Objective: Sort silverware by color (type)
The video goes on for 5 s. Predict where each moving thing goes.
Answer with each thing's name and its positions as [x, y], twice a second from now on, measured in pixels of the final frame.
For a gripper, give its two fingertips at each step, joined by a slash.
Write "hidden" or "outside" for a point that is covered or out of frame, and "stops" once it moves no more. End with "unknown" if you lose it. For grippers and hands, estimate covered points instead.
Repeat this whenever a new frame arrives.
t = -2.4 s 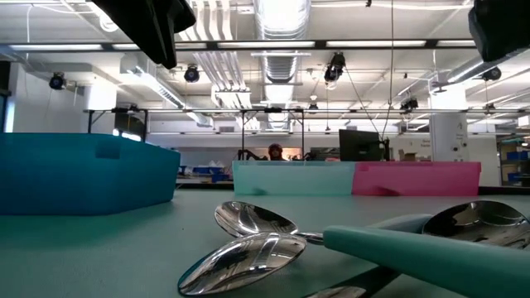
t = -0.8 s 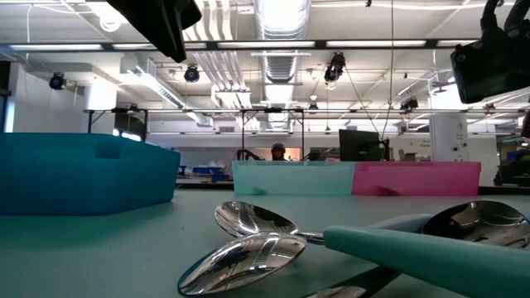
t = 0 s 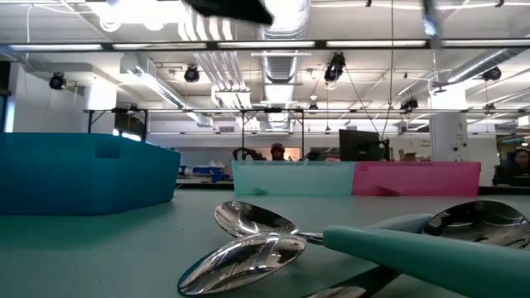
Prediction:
green-handled spoon: [429, 8] [372, 7] [344, 4] [350, 3] [358, 1] [364, 3] [348, 16] [331, 29] [325, 46] [363, 79] [386, 103]
robot's left gripper: [272, 20]/[271, 18] outside outside outside outside outside outside [316, 4]/[316, 4] [319, 22]/[319, 21] [362, 64]/[363, 64] [384, 89]/[384, 89]

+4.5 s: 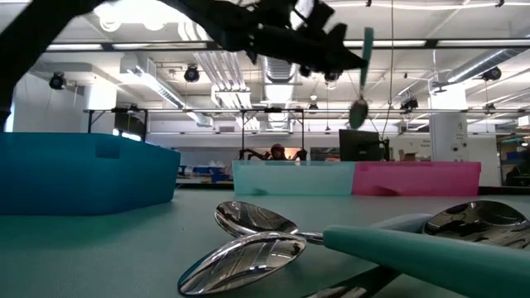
green-handled spoon: [363, 79] [386, 103] [371, 147] hidden hidden hidden hidden hidden hidden hidden hidden
robot's left gripper: [362, 64]/[363, 64] [384, 89]/[384, 89] [369, 107]/[374, 105] [362, 92]/[366, 89] [319, 89]/[318, 82] [259, 50]/[260, 41] [235, 17]/[233, 3] outside outside [246, 5]/outside [246, 2]/outside
robot's right gripper: outside outside outside outside [437, 56]/[441, 64] outside outside outside outside outside outside

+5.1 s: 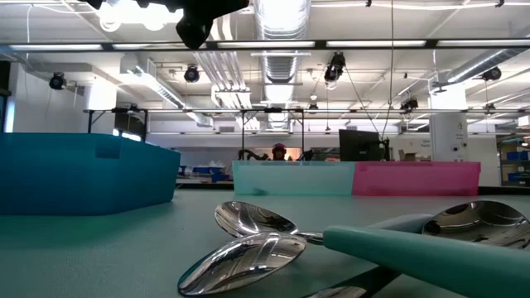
all-metal spoon: hidden hidden [393, 45] [325, 2] [314, 0] [309, 0] [283, 5] [118, 84] hidden hidden hidden
robot's left gripper: [246, 2]/outside [246, 48]/[242, 33] [289, 5]/outside outside outside outside outside [103, 114]/[103, 114] [51, 129]/[50, 128] [52, 130]/[43, 126] [75, 119]/[65, 111]
robot's right gripper: outside outside [340, 28]/[341, 28] outside outside outside outside [512, 32]/[503, 54] outside outside outside

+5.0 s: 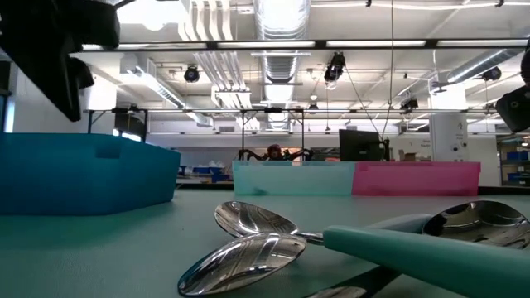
light-blue-handled spoon: hidden hidden [341, 17] [319, 18] [300, 18] [287, 46] [270, 92] [256, 134] [254, 160] [251, 185] [251, 190]
robot's left gripper: [75, 119]/[65, 111] [147, 13]/outside [231, 1]/outside outside outside [290, 3]/outside [280, 76]/[283, 75] [260, 106]/[267, 104] [279, 87]/[285, 80] [299, 36]/[301, 21] [300, 13]/outside
robot's right gripper: outside outside [373, 44]/[373, 46] outside outside [301, 7]/[306, 21] [380, 53]/[382, 63] outside/[525, 119] outside outside outside

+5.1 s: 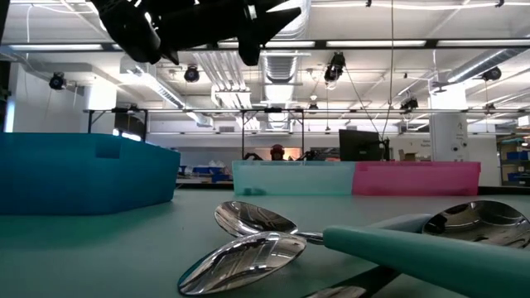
light-blue-handled spoon: hidden hidden hidden [313, 45] [296, 28] [295, 34] [278, 75] [264, 95] [272, 156] [274, 188] [272, 190]
robot's left gripper: [299, 9]/outside [299, 13]/outside [300, 29]/[295, 9] [302, 21]/[297, 1] [303, 12]/outside [302, 21]/[302, 20] [284, 73]/[284, 73] [267, 91]/[267, 91] [266, 96]/[268, 95] [269, 75]/[273, 72] [279, 18]/[274, 6]
robot's right gripper: outside outside [366, 79]/[366, 79] [309, 57]/[310, 57] [293, 35]/[293, 36] [297, 38]/[301, 42] [325, 62]/[329, 63] [340, 76]/[342, 74] [340, 76]/[342, 75] [377, 82]/[374, 94] [425, 138]/[403, 148]

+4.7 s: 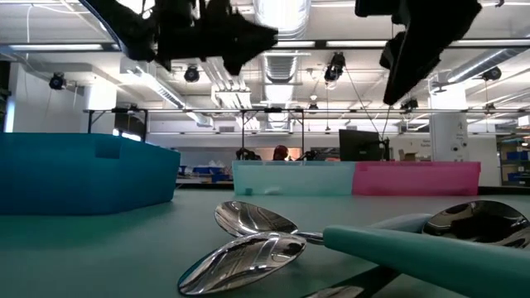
light-blue-handled spoon: [306, 248] [306, 248] [306, 248] [311, 237] [417, 207] [463, 157] [416, 73] hidden hidden hidden hidden
green-handled spoon: [381, 247] [381, 247] [381, 247] [390, 240] [402, 223] [452, 184] [464, 195] [455, 209] [451, 214] stops
all-metal spoon: [414, 257] [414, 257] [414, 257] [415, 257] [417, 257] [437, 259] [442, 260] stops
robot's left gripper: [277, 40]/[277, 33] outside outside outside outside outside outside outside outside outside outside
robot's right gripper: [398, 88]/[390, 103] [432, 170]/[395, 175] [416, 212]/[366, 208] [375, 256]/[357, 247] [461, 221]/[457, 220] [520, 153]/[516, 153] [425, 77]/[424, 76] outside outside outside outside

